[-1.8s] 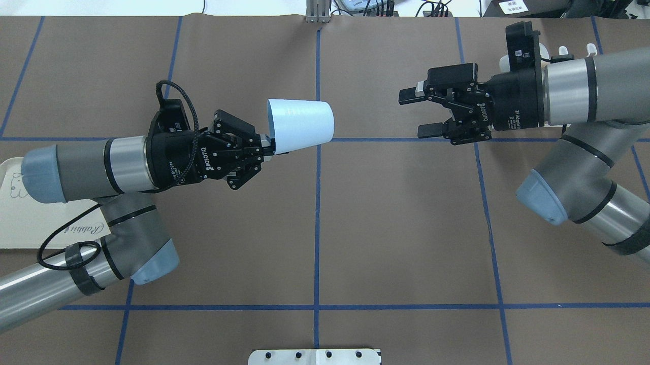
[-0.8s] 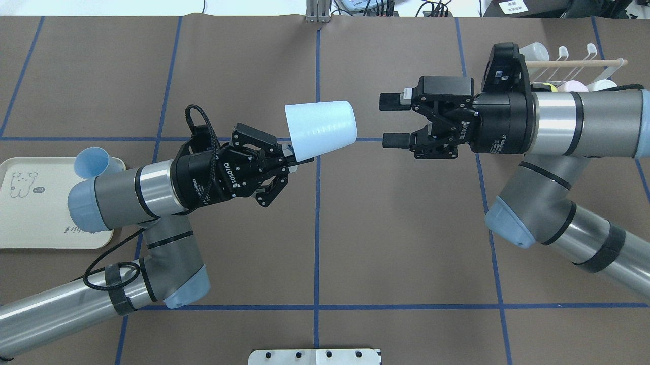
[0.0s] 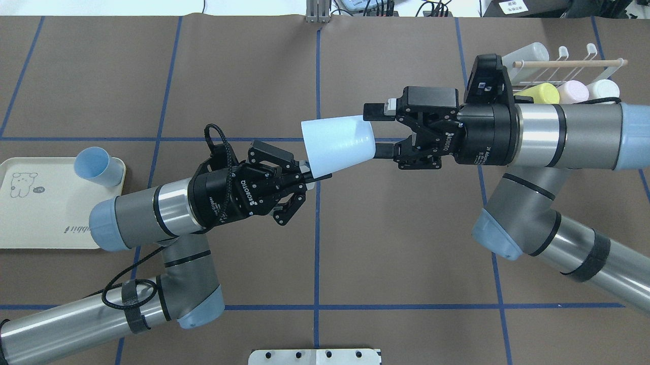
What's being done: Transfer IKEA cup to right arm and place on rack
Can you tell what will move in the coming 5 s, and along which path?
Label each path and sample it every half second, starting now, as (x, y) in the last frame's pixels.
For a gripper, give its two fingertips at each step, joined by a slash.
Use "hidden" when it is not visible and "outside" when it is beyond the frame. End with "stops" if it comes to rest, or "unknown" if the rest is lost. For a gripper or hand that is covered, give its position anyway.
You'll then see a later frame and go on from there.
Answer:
light blue cup: (338, 144) (348, 147) (350, 146) (356, 128) (379, 90) (427, 55) (481, 34) (526, 25) (561, 21) (577, 22) (577, 28)
robot's left gripper: (333, 169)/(332, 167) (342, 171)/(342, 169) (345, 172)/(340, 158) (309, 163)/(292, 118) (242, 121)/(237, 77) (184, 94)/(195, 62) (132, 88)/(154, 69) (88, 87)/(122, 78) (50, 121)/(90, 115) (49, 126)/(89, 120) (49, 126)/(89, 120)
robot's right gripper: (363, 114)/(366, 149) (358, 119)/(362, 153) (352, 125)/(356, 150) (357, 113)/(359, 139) (375, 73)/(384, 93) (418, 38)/(437, 52) (472, 18)/(497, 24) (520, 14)/(549, 15) (550, 11)/(578, 10) (567, 12)/(594, 10) (566, 20)/(592, 18)

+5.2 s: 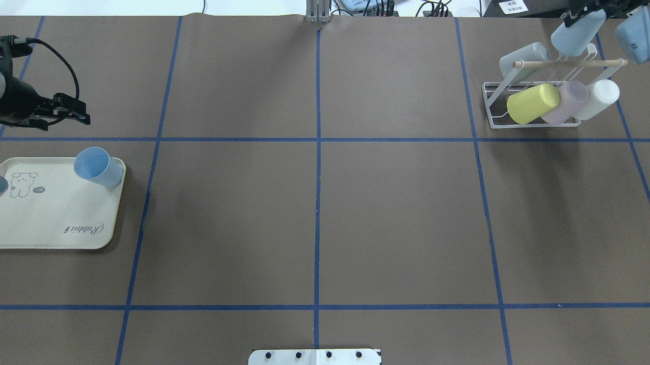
light blue cup: (577, 32) (573, 42) (556, 61) (555, 64) (555, 64) (555, 64) (555, 64) (555, 64) (555, 64) (555, 64) hidden
light blue cup: (99, 166) (99, 166) (99, 166) (99, 166) (99, 167) (97, 171) (99, 164) (128, 140) (178, 114) (212, 103) (242, 110)
robot's left gripper: (49, 126)/(88, 121) (48, 128)/(87, 123) (39, 142)/(79, 136) (45, 159)/(84, 153) (62, 171)/(93, 167) (82, 174)/(84, 174) (75, 172)/(76, 172) (114, 146)/(115, 146) (163, 127)/(164, 127) (206, 119)/(206, 118) (239, 130)/(238, 129)
robot's right gripper: (567, 24)/(593, 22) (566, 31)/(592, 30) (561, 32)/(596, 30) (557, 29)/(592, 27) (552, 27)/(588, 25) (552, 28)/(587, 26) (547, 19)/(583, 19) (529, 24)/(566, 30) (468, 47)/(506, 61) (396, 90)/(434, 109) (367, 78)/(393, 109)

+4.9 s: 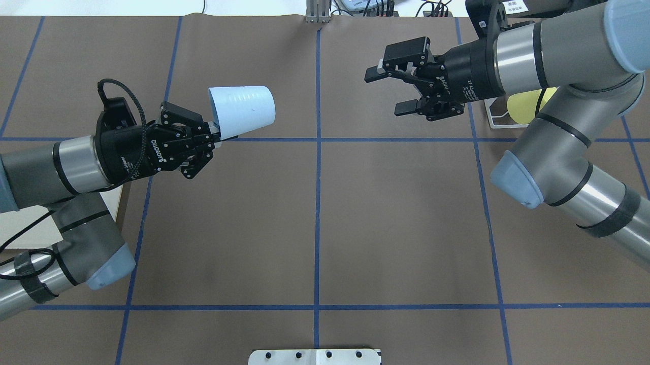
light blue cup: (242, 111) (251, 109) (271, 111) (287, 121) (297, 140) (303, 146) (306, 149) (304, 151) (304, 150) (330, 127) (378, 85)
robot's left gripper: (238, 129)/(238, 128) (249, 129)/(248, 128) (275, 132)/(275, 131) (286, 143)/(286, 142) (296, 164)/(296, 162) (303, 168)/(302, 167) (305, 171)/(304, 170) (307, 176)/(305, 170) (301, 190)/(283, 144) (269, 184)/(249, 138) (241, 153)/(224, 112)
robot's right gripper: (367, 79)/(395, 109) (362, 73)/(380, 111) (339, 94)/(350, 133) (328, 109)/(339, 148) (323, 110)/(333, 150) (319, 115)/(330, 155) (316, 120)/(326, 158) (312, 123)/(320, 152) (312, 124)/(320, 152) (324, 114)/(330, 143) (383, 62)/(386, 90)

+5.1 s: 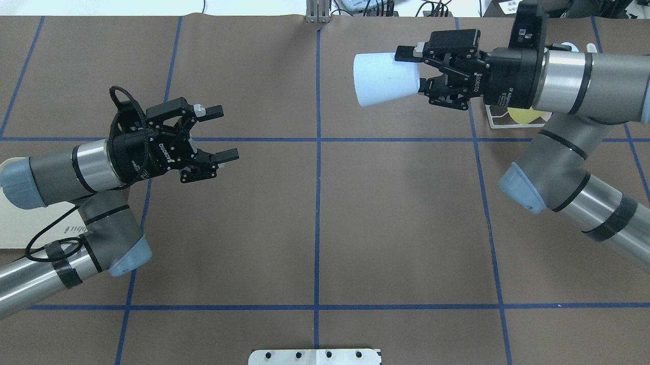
light blue cup: (386, 78) (460, 37) (510, 22) (558, 10) (593, 7) (608, 22) (611, 29) (609, 32) (607, 36) (604, 40) (596, 48)
robot's left gripper: (239, 150)/(225, 111) (203, 114)/(209, 85) (134, 88)/(154, 74) (77, 63)/(110, 61) (53, 60)/(92, 63) (46, 73)/(88, 75) (42, 80)/(84, 82) (42, 80)/(84, 81) stops
robot's right gripper: (394, 56)/(398, 82) (466, 15)/(474, 37) outside/(533, 7) outside outside (604, 12)/(628, 10) (603, 16)/(627, 14) (602, 20)/(626, 19) (600, 24)/(624, 23) (598, 29)/(621, 27) (590, 32)/(622, 29)

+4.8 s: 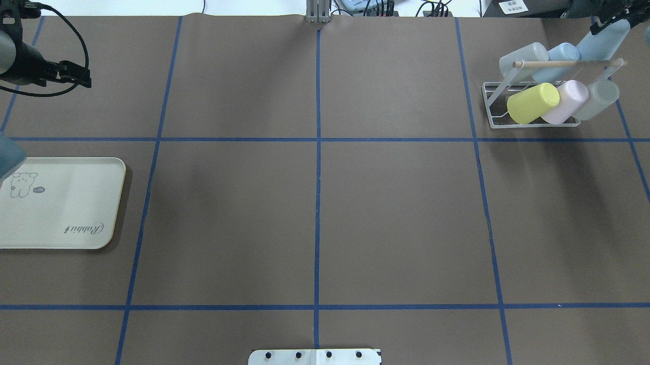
light blue cup: (602, 44) (586, 54) (579, 58) stops
robot's left gripper: (47, 82)/(89, 83) (46, 82)/(88, 84) (44, 85)/(85, 89) outside/(38, 86) outside outside outside outside outside outside outside
robot's right gripper: (594, 31)/(620, 29) (588, 32)/(621, 29) (586, 26)/(619, 23) (611, 45)/outside (639, 81)/outside outside outside outside outside outside outside

